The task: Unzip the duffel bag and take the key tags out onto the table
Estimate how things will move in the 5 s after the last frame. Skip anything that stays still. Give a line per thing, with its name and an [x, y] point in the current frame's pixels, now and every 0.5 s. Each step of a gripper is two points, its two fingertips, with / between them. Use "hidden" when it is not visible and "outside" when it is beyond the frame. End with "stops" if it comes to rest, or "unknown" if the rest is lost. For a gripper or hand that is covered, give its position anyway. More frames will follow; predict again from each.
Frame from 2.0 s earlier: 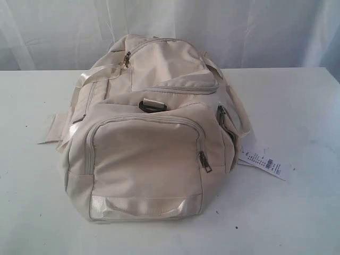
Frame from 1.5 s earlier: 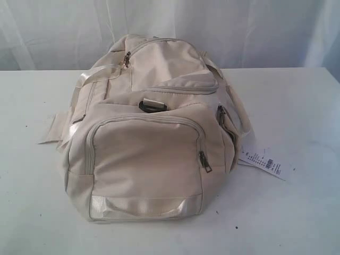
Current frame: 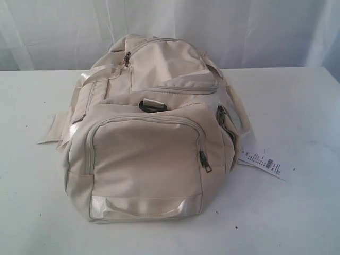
beige duffel bag: [151, 135] [151, 135] [151, 135] [151, 135] [150, 135] [138, 140] [107, 151] [117, 153] [126, 153] stops
robot's left gripper: outside outside outside [85, 117]/[97, 133] [155, 108]/[170, 141] [109, 146]/[113, 152] [30, 136]/[37, 141] [100, 156]/[105, 161] [177, 130]/[200, 142] [96, 132]/[114, 153] outside
robot's right gripper: outside outside outside outside outside outside outside outside outside outside [271, 178]/[271, 178]

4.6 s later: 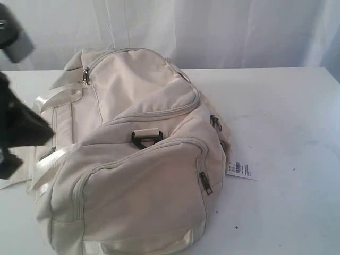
robot's left gripper: [44, 128]/[55, 139] [3, 165]/[5, 167] [11, 169]/[13, 171] stops
robot's right gripper: outside [240, 170]/[240, 170] [155, 127]/[182, 142] [141, 149]/[175, 176] [151, 123]/[176, 152] [162, 100]/[185, 129] [160, 106]/[187, 134] [162, 144]/[175, 156] [166, 151]/[169, 154] [162, 166]/[166, 167] [202, 197]/[206, 196]

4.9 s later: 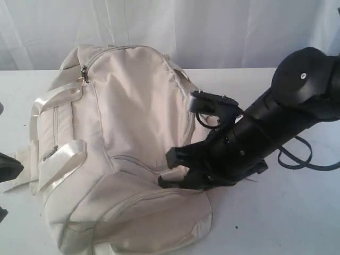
beige duffel bag: [122, 153] [148, 159] [174, 164] [194, 169] [194, 168] [185, 167] [166, 164] [160, 164] stops
robot's left gripper: [13, 169]/[15, 171] [8, 165]/[10, 167] [16, 151]/[18, 152] [46, 128]/[61, 129] [56, 132]/[80, 128] [45, 124]/[50, 123] [20, 120]/[25, 119] [25, 115]/[31, 113] stops
robot's right gripper: [183, 193]/[186, 193] [313, 149]/[317, 147] [301, 150]/[319, 141] [294, 123]/[335, 110] [285, 121]/[327, 111] [265, 127]/[304, 117] [143, 120]/[165, 101] [39, 168]/[53, 131] [53, 155]/[66, 124] [66, 139]/[76, 121] [75, 133]/[94, 107]

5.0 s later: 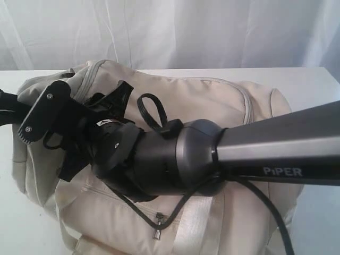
robot's left gripper: [27, 114]/[32, 113] [28, 114]/[33, 112] [27, 114]/[32, 112] [28, 114]/[33, 112] [28, 114]/[33, 112] [28, 114]/[33, 113] [35, 129]/[40, 127] [23, 148]/[28, 146] [10, 159]/[16, 156] stops
robot's right gripper: [75, 133]/[94, 107] [83, 108]/[101, 88] [77, 130]/[93, 110] [87, 141]/[102, 122] [96, 132]/[97, 131] [102, 102]/[103, 102] [106, 80]/[107, 79] [116, 53]/[116, 53] [125, 51]/[125, 51] [152, 48]/[152, 48] [169, 55]/[169, 55]

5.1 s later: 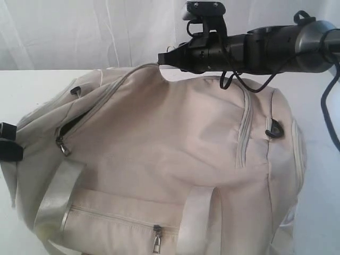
beige duffel bag: [159, 167] [159, 167] [159, 164] [159, 162] [159, 162] [157, 164] [156, 164] [156, 167] [156, 169] [153, 163] [152, 163]
robot's left gripper: [10, 160]/[16, 158] [9, 157]/[15, 155] [4, 84]/[31, 75] [96, 59]/[121, 64] [117, 66]/[133, 69] [110, 77]/[113, 76] [102, 83]/[105, 82] [103, 93]/[106, 92] [102, 92]/[105, 92] [88, 64]/[92, 64] [80, 64]/[90, 63]
robot's right gripper: [173, 58]/[173, 58] [174, 58]/[175, 58] [159, 62]/[159, 62] [149, 65]/[150, 65] [155, 73]/[156, 73] [181, 77]/[181, 77] [249, 73]/[250, 73] [282, 90]/[283, 90] [288, 97]/[289, 97] [274, 85]/[275, 85] [273, 85]/[274, 85]

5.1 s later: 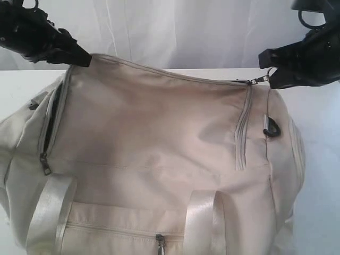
robot's left gripper: [77, 62]/[92, 61] [129, 28]/[147, 35] [204, 64]/[218, 80] [222, 68]/[236, 84] [227, 86]/[229, 88] [218, 77]/[220, 79] [212, 76]/[214, 78] [195, 53]/[212, 74] [213, 74]/[227, 94] [217, 70]/[230, 89] [220, 85]/[222, 87]
robot's right gripper: [273, 85]/[274, 85] [270, 83]/[271, 83] [270, 83]/[270, 83] [269, 84]/[270, 84] [268, 86]/[269, 86] [271, 87]/[272, 88] [270, 86]/[271, 86] [261, 80]/[262, 80] [259, 83]/[260, 83] stops

